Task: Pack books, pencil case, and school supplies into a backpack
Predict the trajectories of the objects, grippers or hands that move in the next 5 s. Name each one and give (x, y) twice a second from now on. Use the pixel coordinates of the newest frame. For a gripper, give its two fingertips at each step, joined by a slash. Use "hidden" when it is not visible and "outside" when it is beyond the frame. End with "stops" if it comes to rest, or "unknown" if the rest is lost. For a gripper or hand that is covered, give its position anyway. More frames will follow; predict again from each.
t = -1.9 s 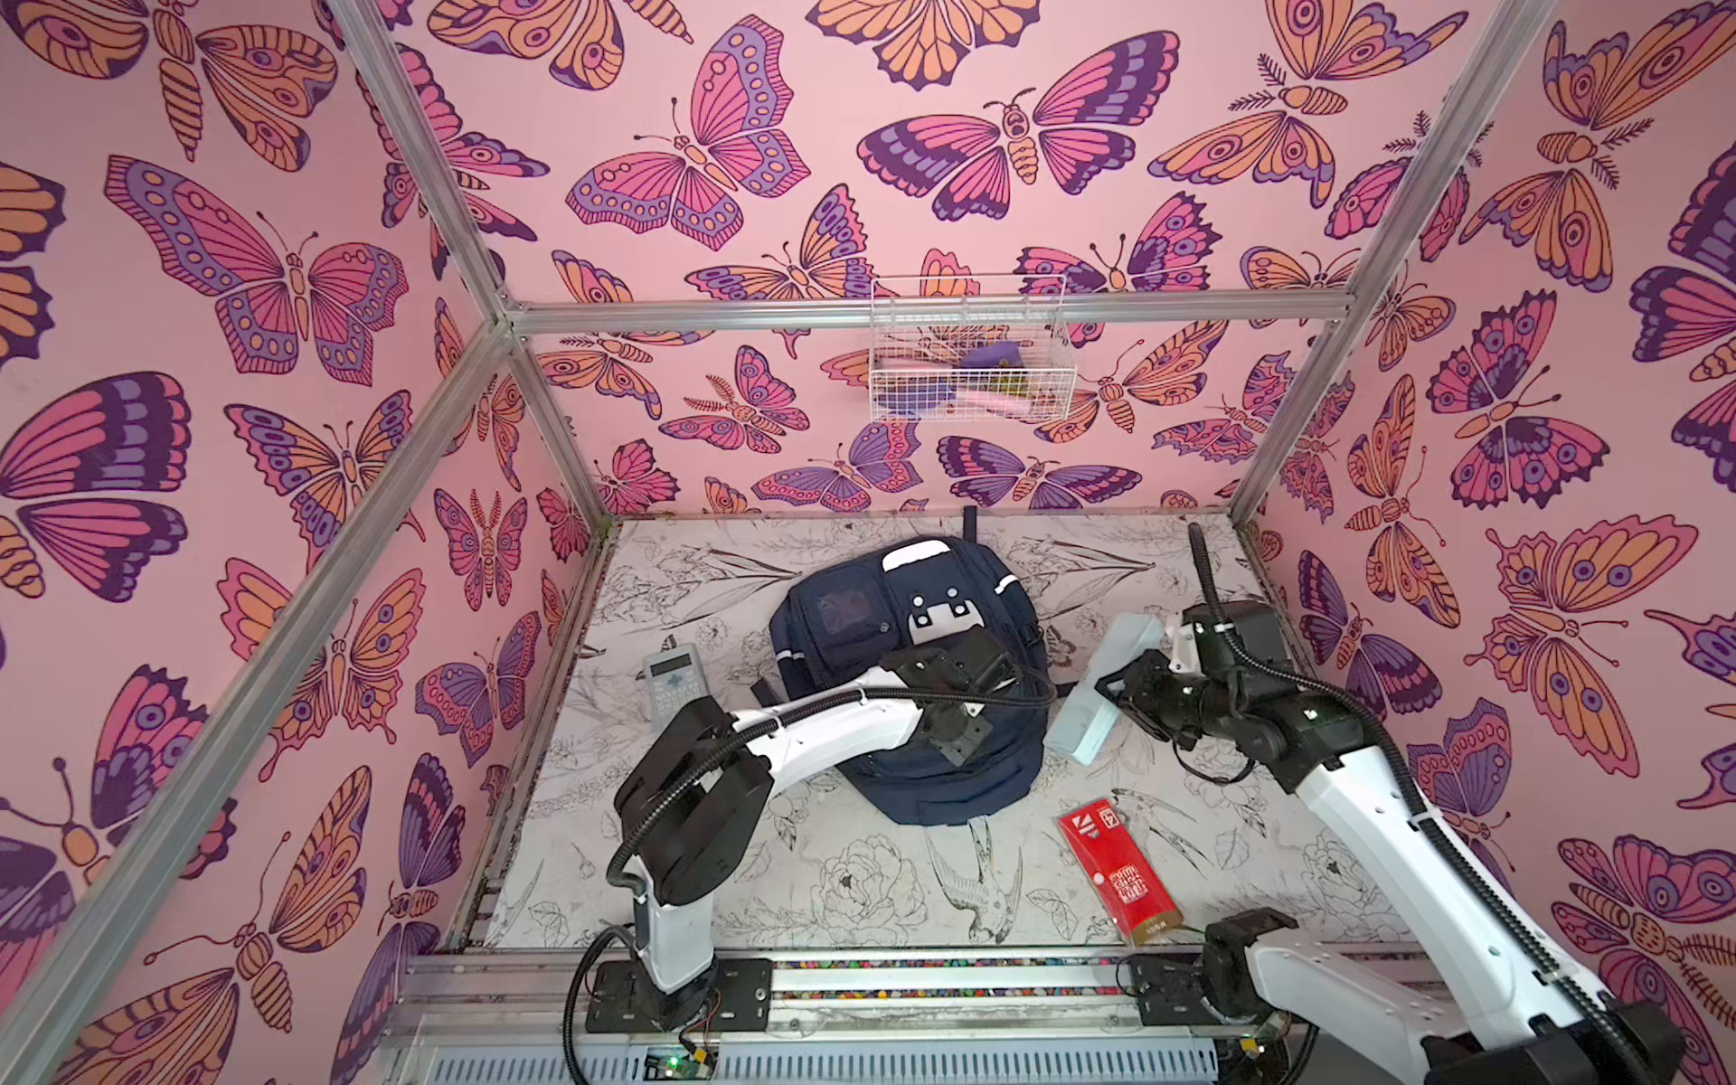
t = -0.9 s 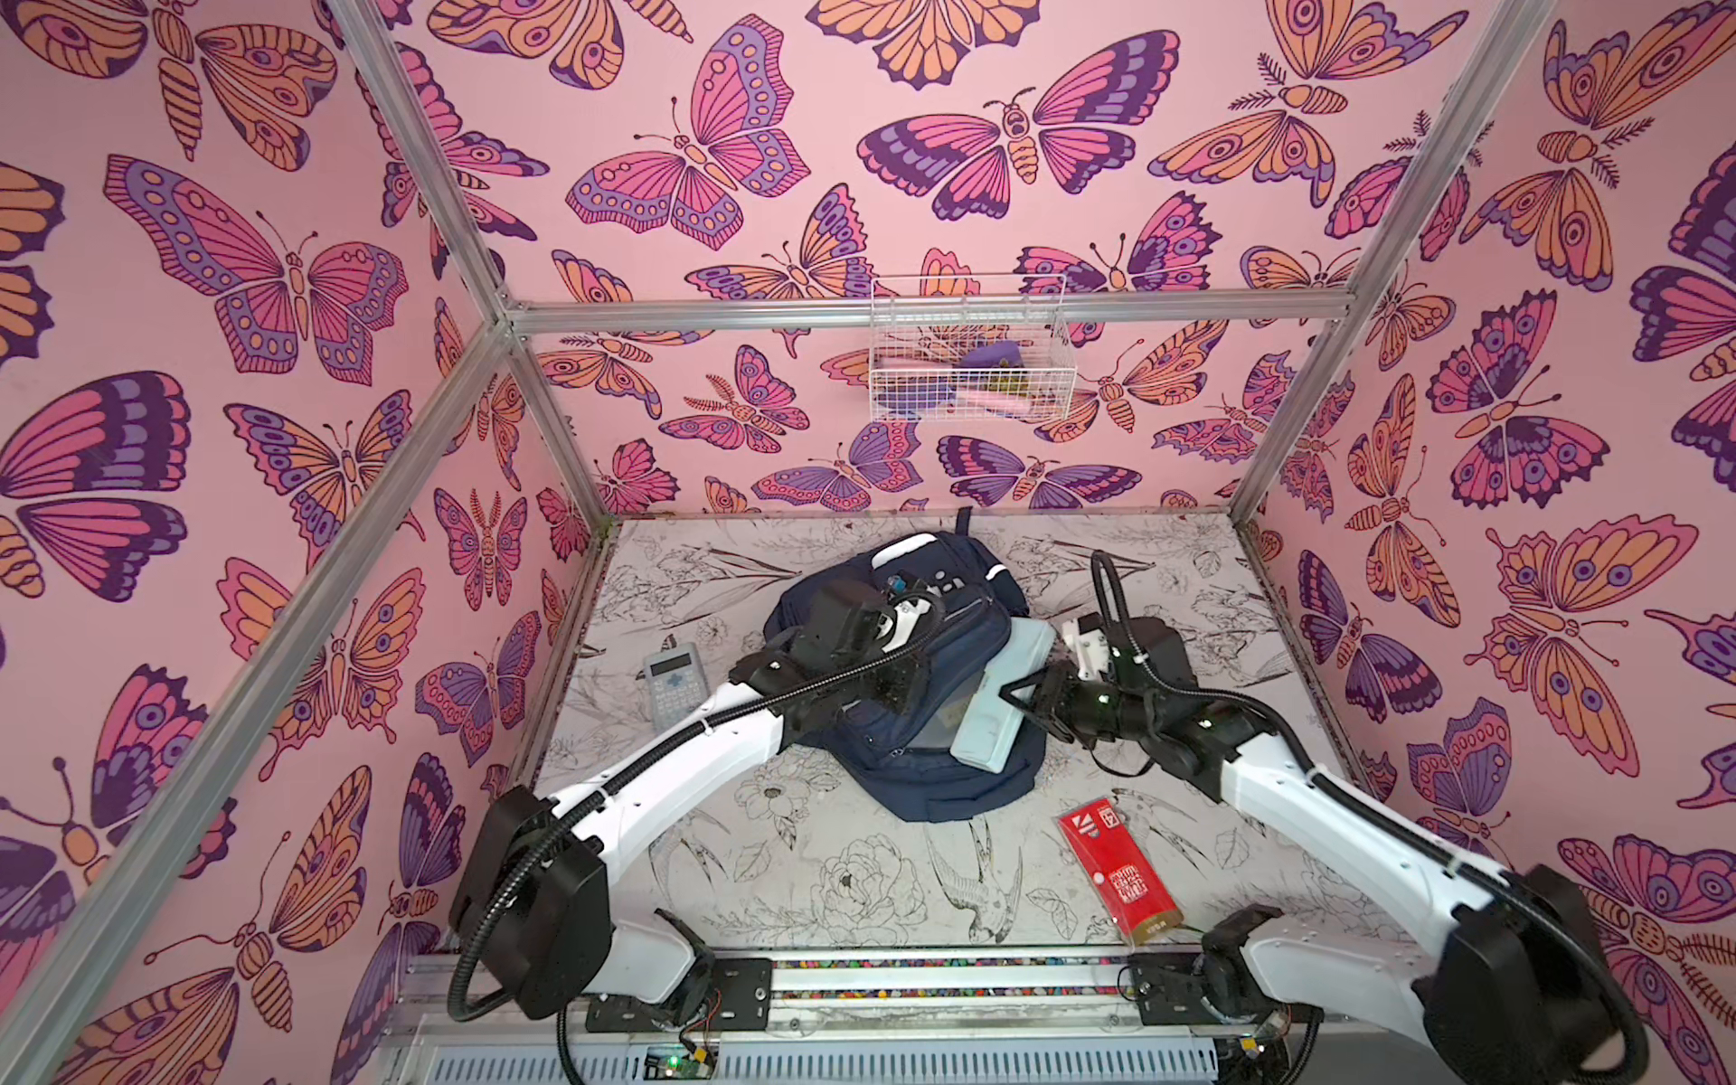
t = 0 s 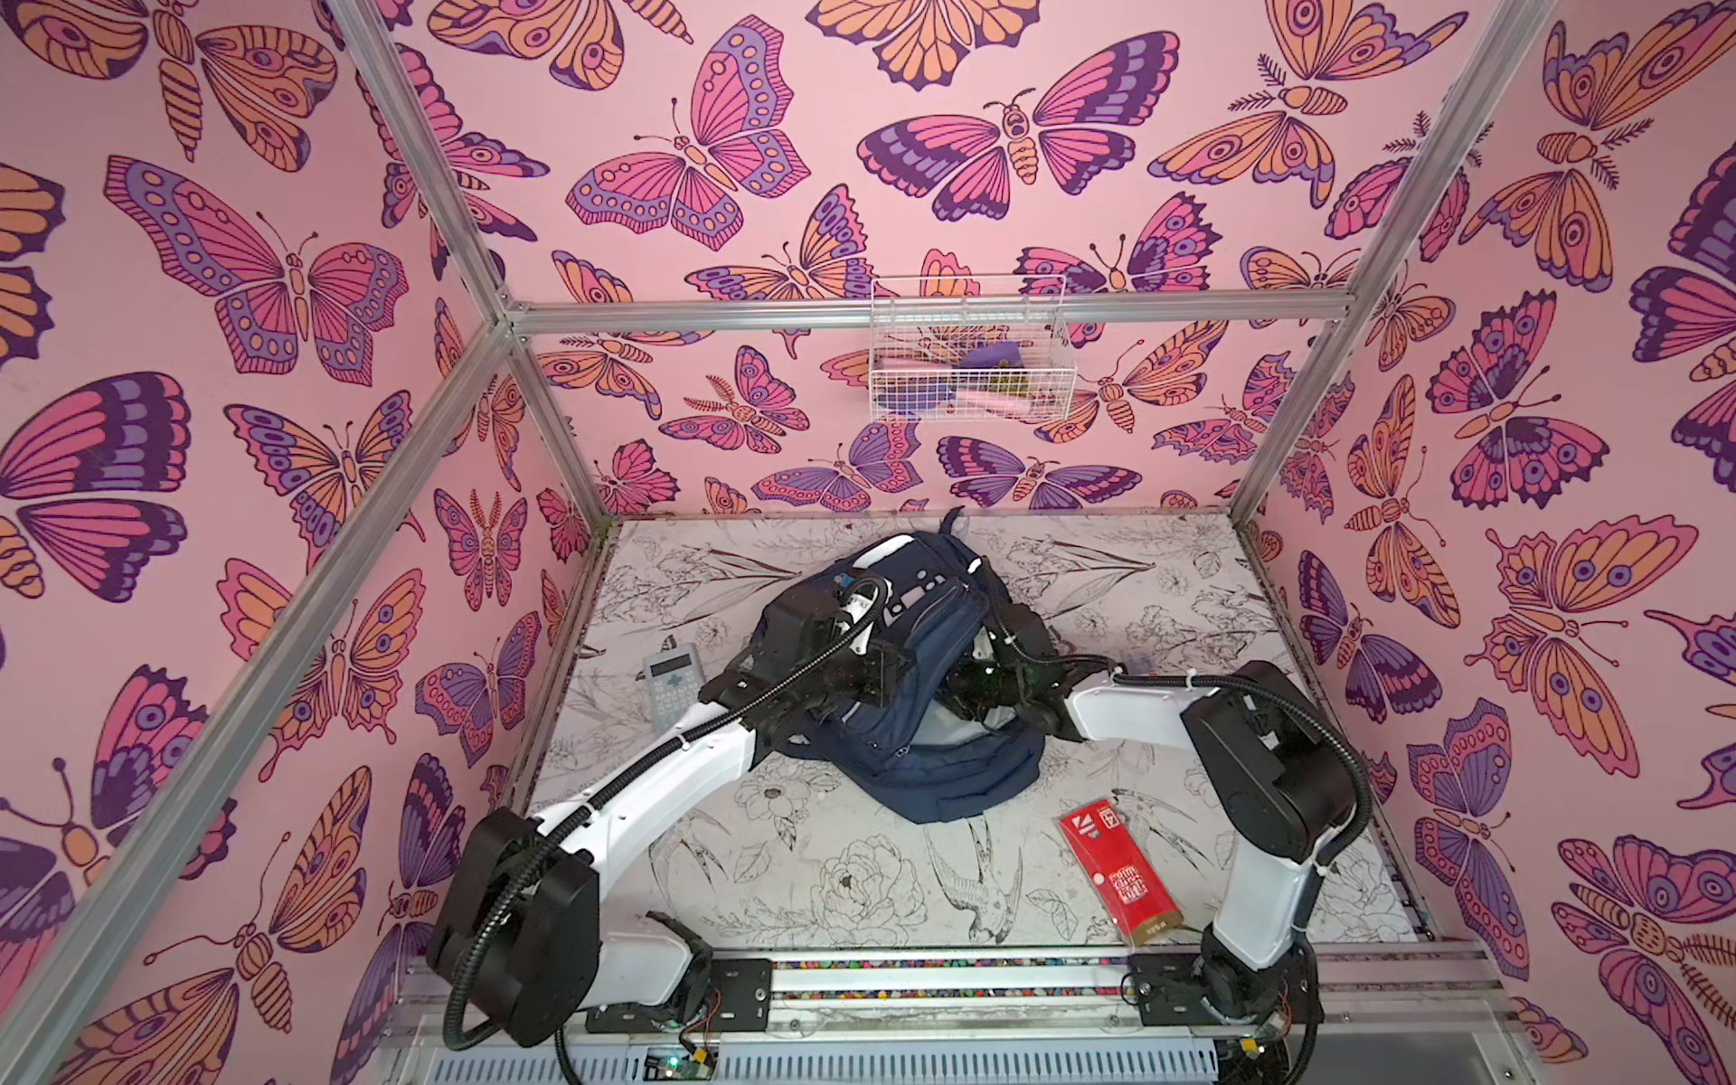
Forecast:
light blue calculator: (681, 700) (681, 700) (681, 700) (681, 700) (681, 700) (681, 700) (701, 686) (759, 646) (872, 629) (920, 628) (922, 629)
left gripper: (892, 681)/(901, 667) (850, 684)/(855, 657) (800, 690)/(799, 655) (740, 701)/(728, 666) (718, 702)/(704, 671) (721, 697)/(711, 673) (738, 686)/(730, 667) (787, 662)/(781, 640) (887, 674)/(883, 653) (929, 685)/(926, 663) (935, 686)/(932, 665)
right gripper: (938, 689)/(944, 703) (1008, 674)/(1017, 696) (1046, 666)/(1056, 693) (1035, 671)/(1044, 698) (1030, 672)/(1038, 699) (1028, 670)/(1036, 697) (1025, 662)/(1033, 690) (1015, 637)/(1023, 670) (952, 629)/(963, 656) (928, 631)/(942, 653) (930, 632)/(941, 654)

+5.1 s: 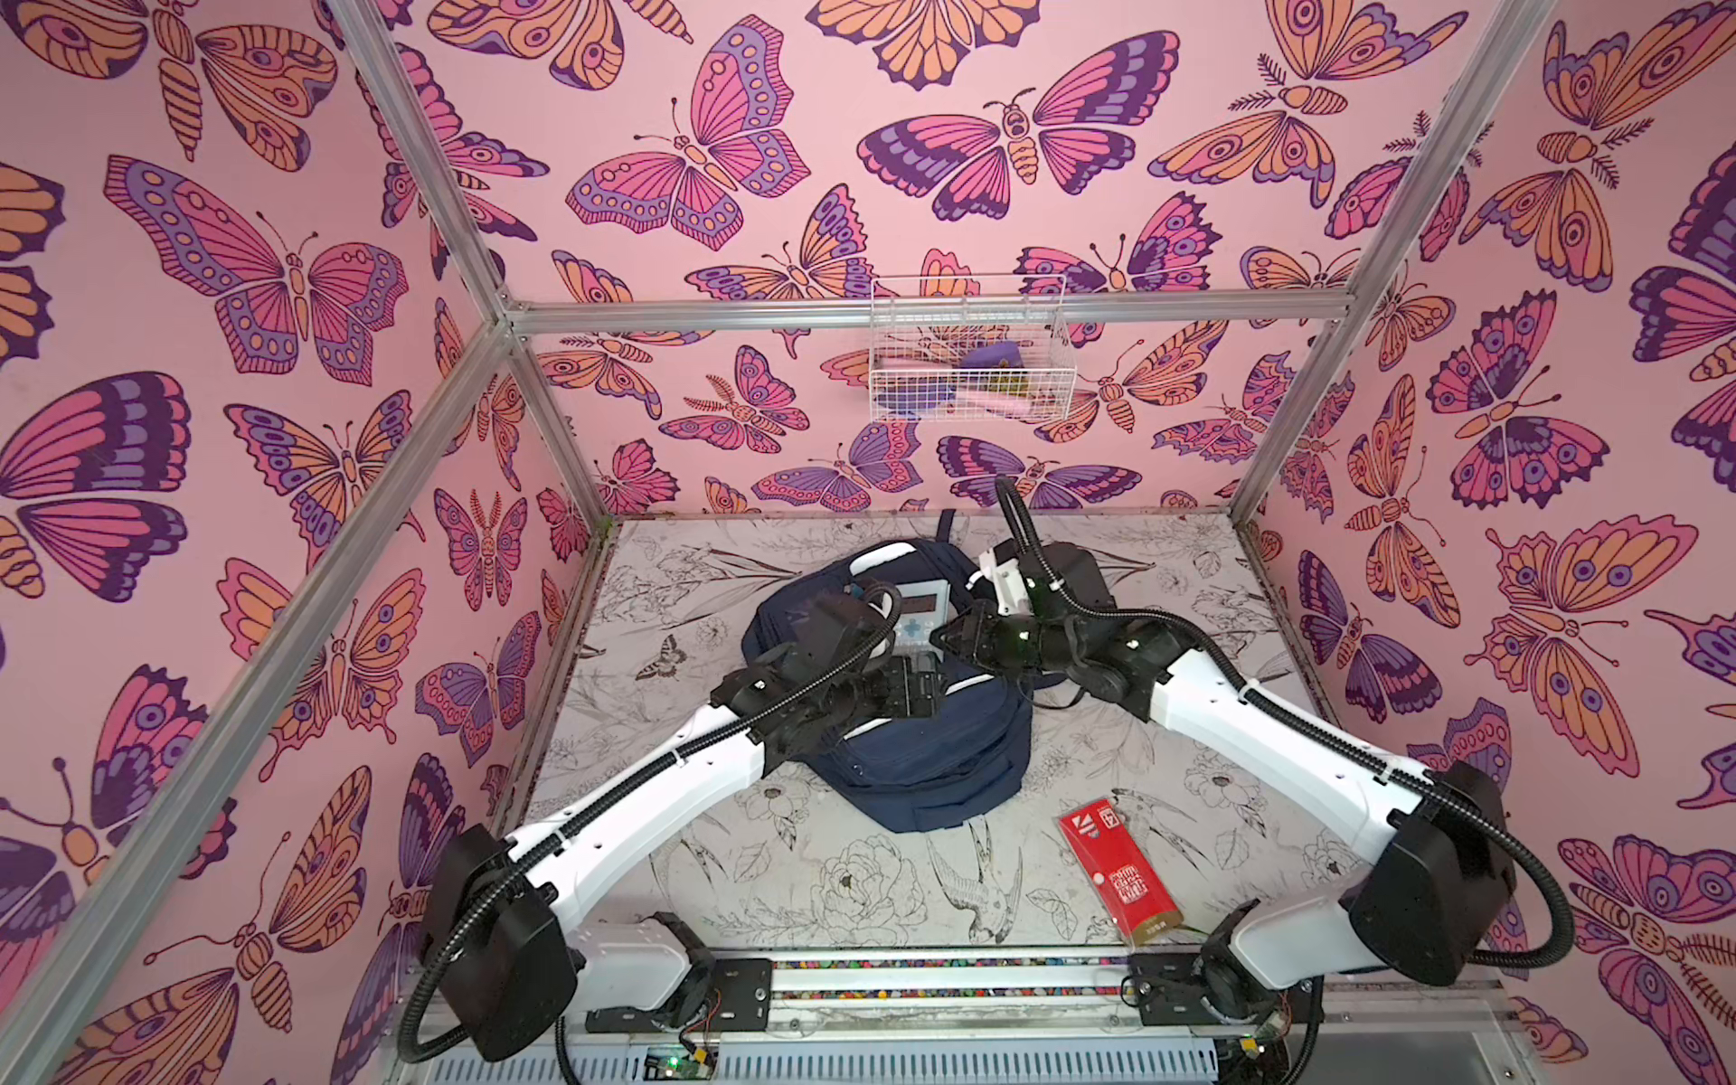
light blue calculator: (922, 629) (922, 621) (922, 613) (918, 615) (914, 616) (998, 637) (1110, 668) (1112, 683) (1061, 696) (996, 709) (958, 716)
left gripper: (936, 686)/(933, 665) (922, 655)/(924, 637) (909, 624)/(914, 610) (907, 627)/(914, 613) (906, 629)/(914, 616) (929, 680)/(941, 663) (961, 751)/(977, 730) (967, 763)/(981, 748) (955, 740)/(967, 726) (938, 708)/(949, 694) (927, 688)/(937, 674)
right gripper: (930, 632)/(941, 654) (940, 614)/(949, 633) (949, 597)/(958, 613) (934, 616)/(944, 631) (922, 632)/(933, 646) (1000, 649)/(1011, 662) (1104, 676)/(1115, 687) (1106, 691)/(1117, 702) (1057, 697)/(1067, 708) (995, 700)/(1004, 711) (953, 700)/(960, 712)

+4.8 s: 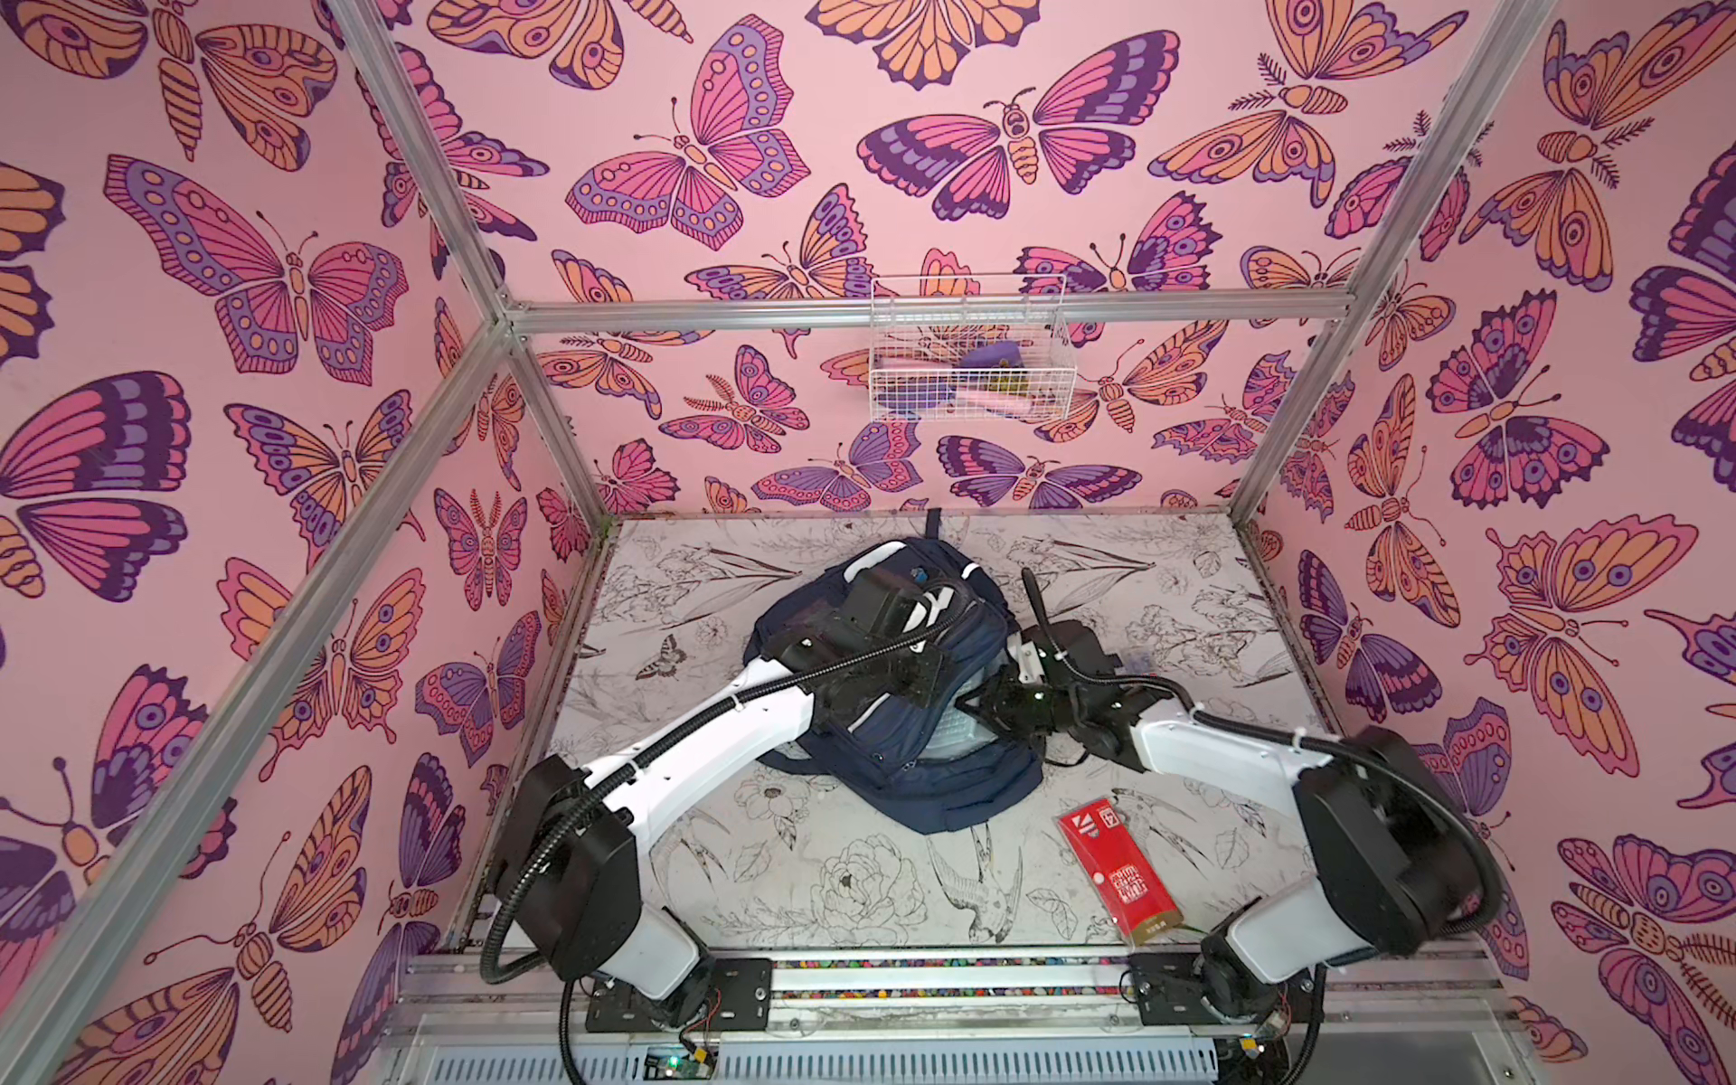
navy blue backpack: (898, 684) (898, 684) (898, 684) (901, 684) (901, 684) (903, 675) (910, 656) (911, 648) (911, 648) (900, 654) (882, 664)
left gripper: (928, 689)/(938, 675) (925, 686)/(936, 673) (928, 697)/(938, 681) (890, 736)/(898, 709) (876, 769)/(889, 751) (876, 752)/(887, 738) (873, 731)/(884, 717) (867, 727)/(878, 713) (865, 727)/(876, 713) (845, 717)/(855, 702) (811, 701)/(819, 684)
right gripper: (958, 703)/(966, 713) (947, 697)/(952, 711) (1020, 705)/(1028, 730) (1038, 746)/(1045, 771) (1000, 773)/(1006, 795) (973, 787)/(981, 805) (932, 772)/(940, 787) (895, 739)/(902, 752) (879, 722)/(884, 735) (883, 730)/(890, 743) (890, 743)/(898, 755)

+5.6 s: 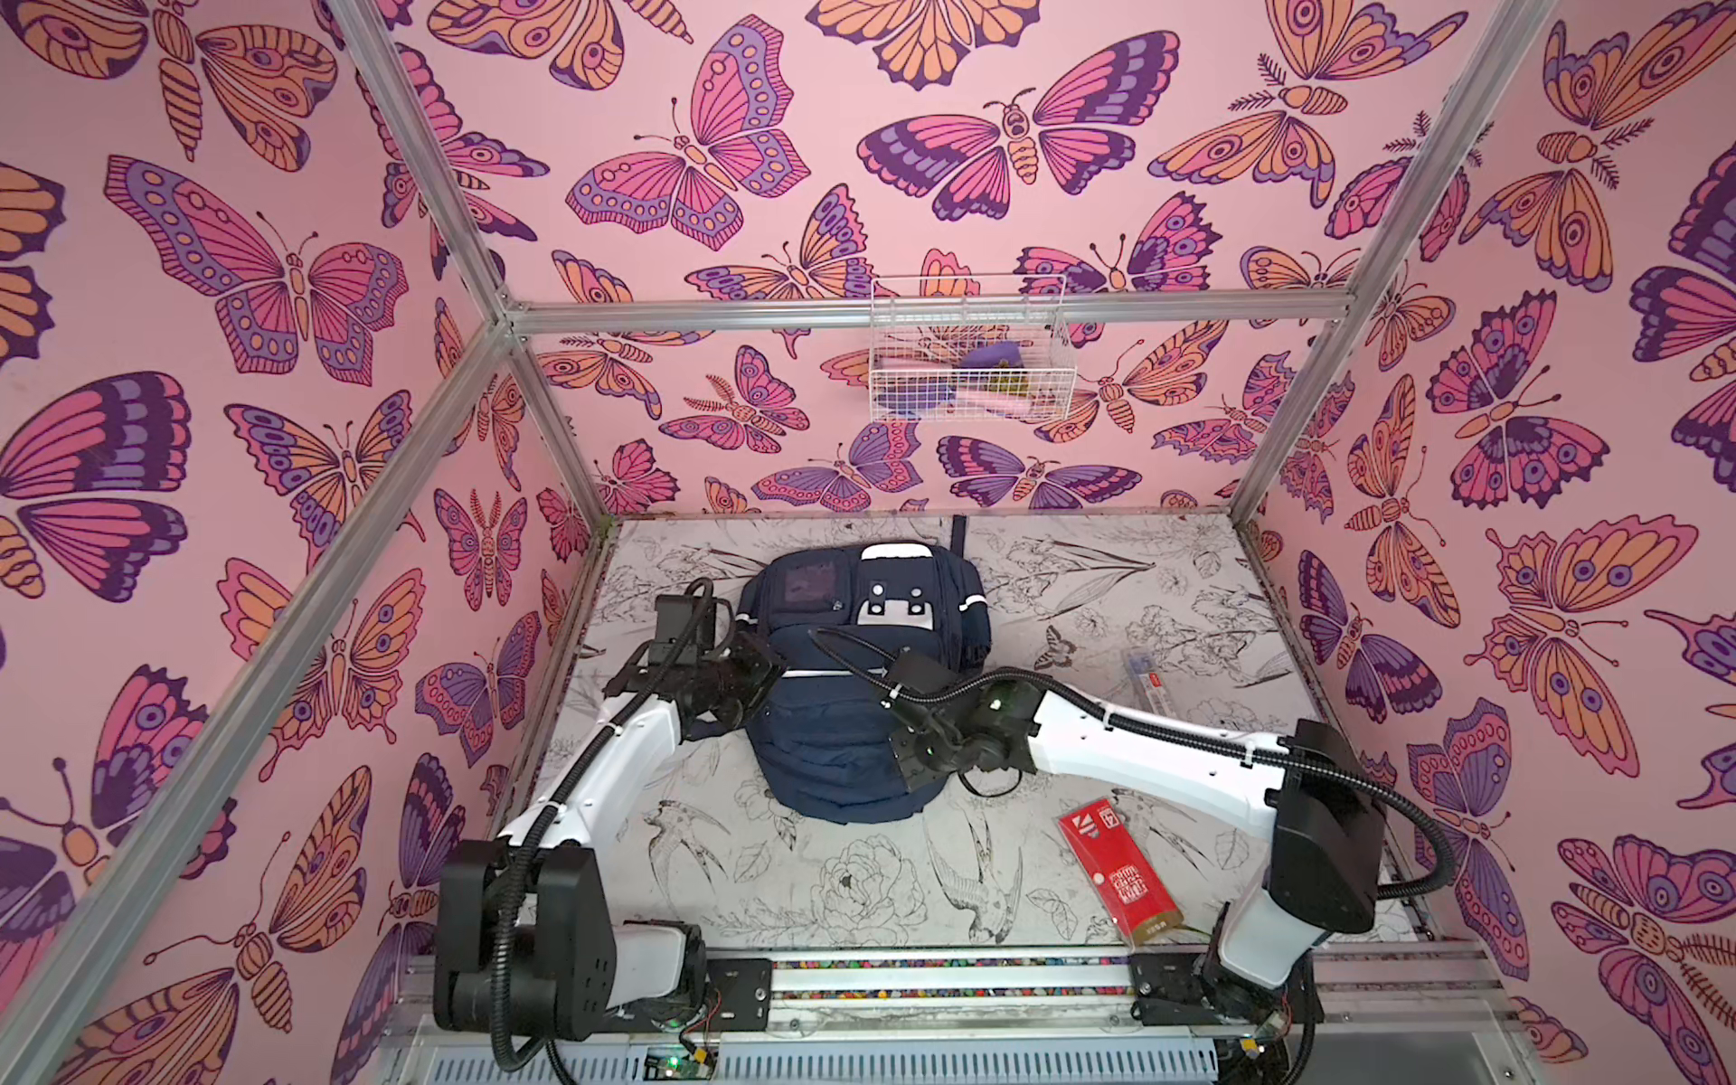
left gripper: (770, 681)/(776, 662) (828, 733)/(833, 710) (842, 752)/(850, 731) (840, 751)/(848, 734) (838, 749)/(846, 732) (837, 751)/(845, 734) (836, 753)/(844, 737) (841, 738)/(849, 720) (852, 722)/(860, 701) stops
right gripper: (898, 759)/(909, 770) (895, 762)/(906, 773) (898, 764)/(909, 775) (929, 748)/(940, 759) (972, 691)/(980, 701) (982, 670)/(989, 681) (985, 659)/(992, 670) (969, 670)/(976, 684) (943, 695)/(952, 713) (944, 683)/(952, 699) (958, 648)/(966, 662)

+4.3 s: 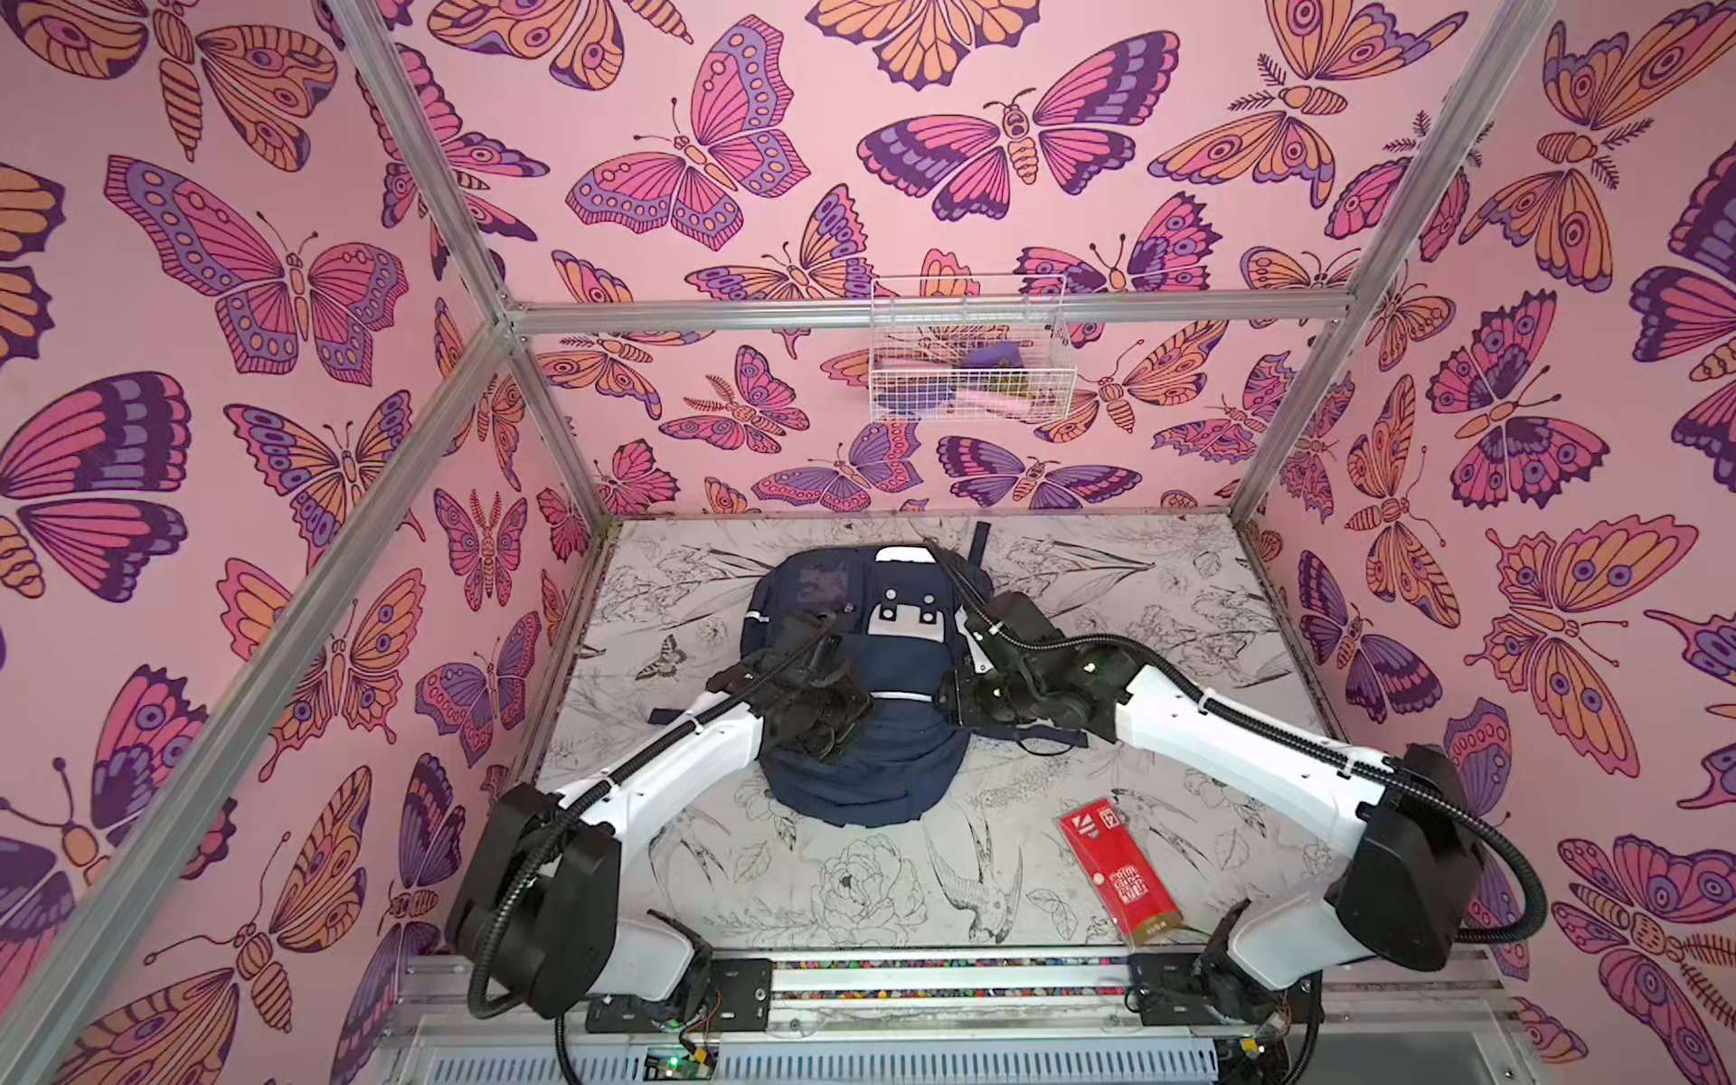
right gripper: (938, 697)/(947, 713) (952, 662)/(960, 677) (953, 641)/(961, 655) (945, 629)/(953, 644) (948, 653)/(956, 665) (944, 681)/(952, 689) (930, 693)/(938, 701) (936, 704)/(944, 713) (947, 708)/(955, 718) (949, 706)/(957, 716) (908, 731)/(916, 741)

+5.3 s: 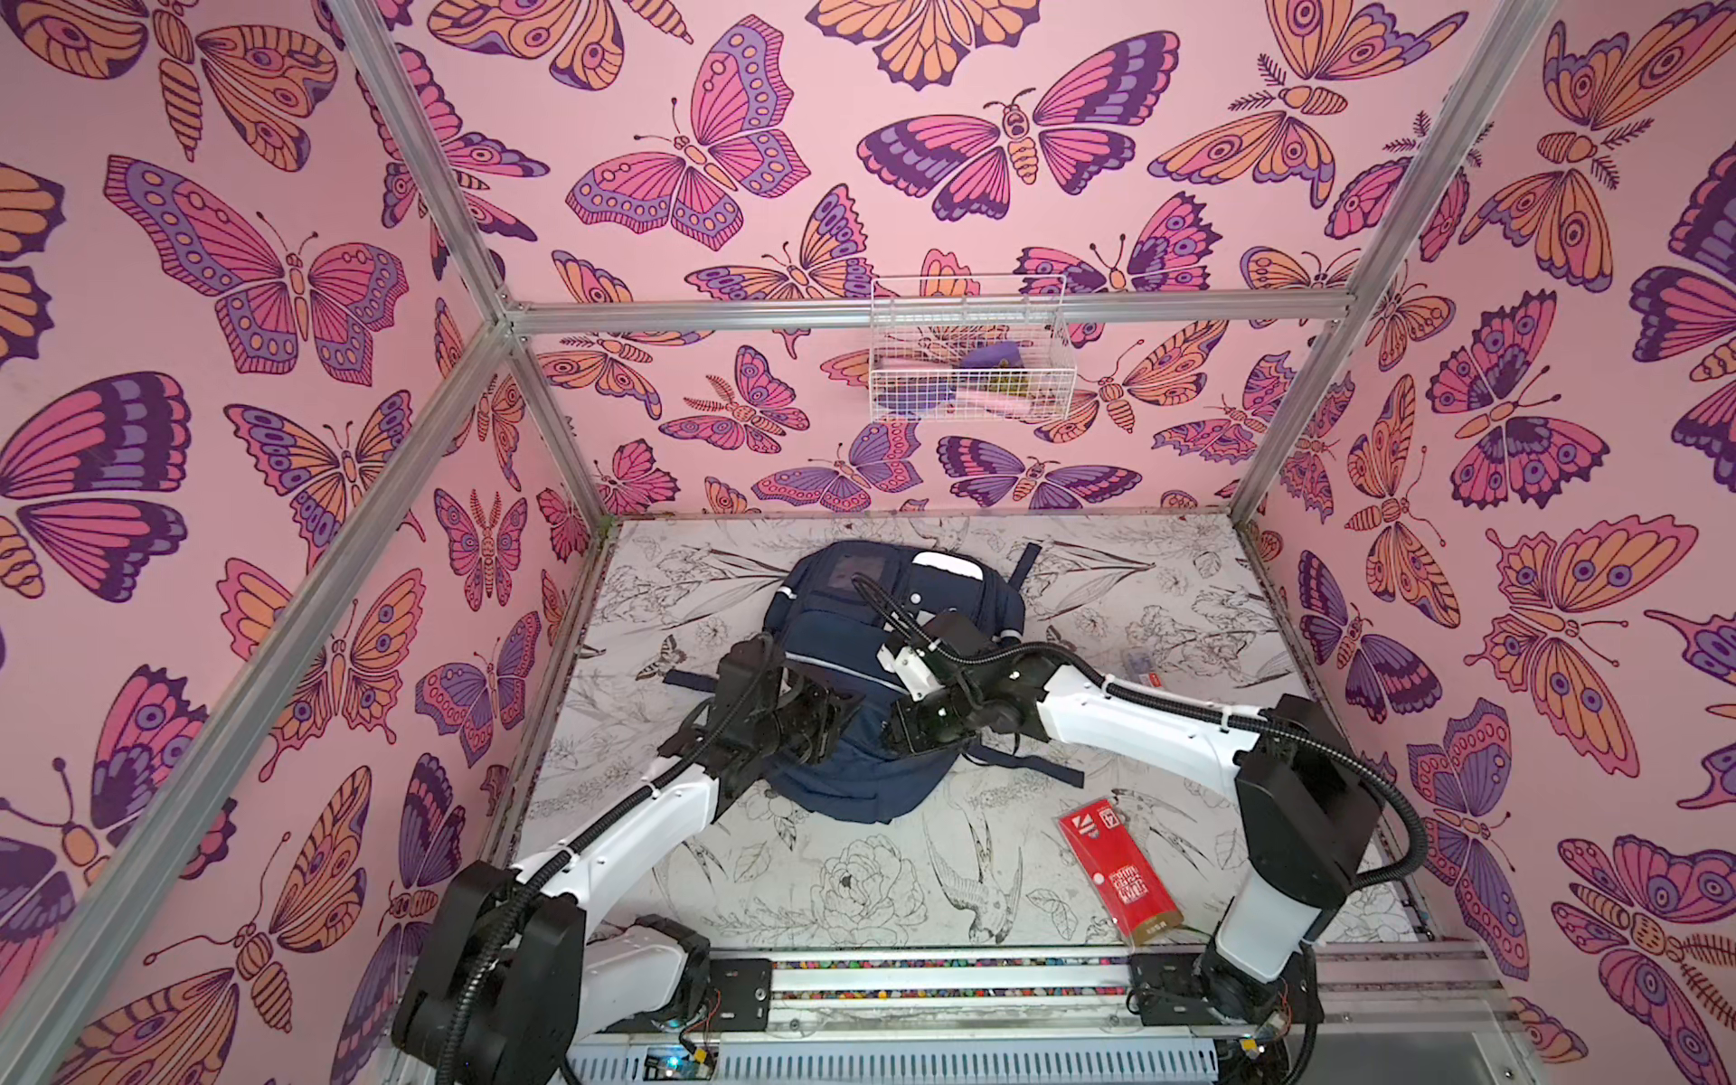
left gripper: (852, 713)/(860, 700) (787, 694)/(796, 674) (774, 689)/(780, 671) (776, 705)/(781, 691) (791, 736)/(796, 722) (807, 720)/(813, 705) (823, 703)/(828, 686) (813, 699)/(818, 683) (806, 701)/(811, 684) (833, 686)/(833, 657) (866, 683)/(861, 648)
right gripper: (884, 732)/(892, 743) (884, 737)/(892, 748) (874, 733)/(882, 744) (835, 713)/(844, 724) (861, 718)/(870, 729) (882, 719)/(890, 730) (896, 719)/(904, 730) (851, 719)/(861, 730) (875, 709)/(886, 725) (1009, 690)/(1026, 708) (1079, 730)/(1105, 743)

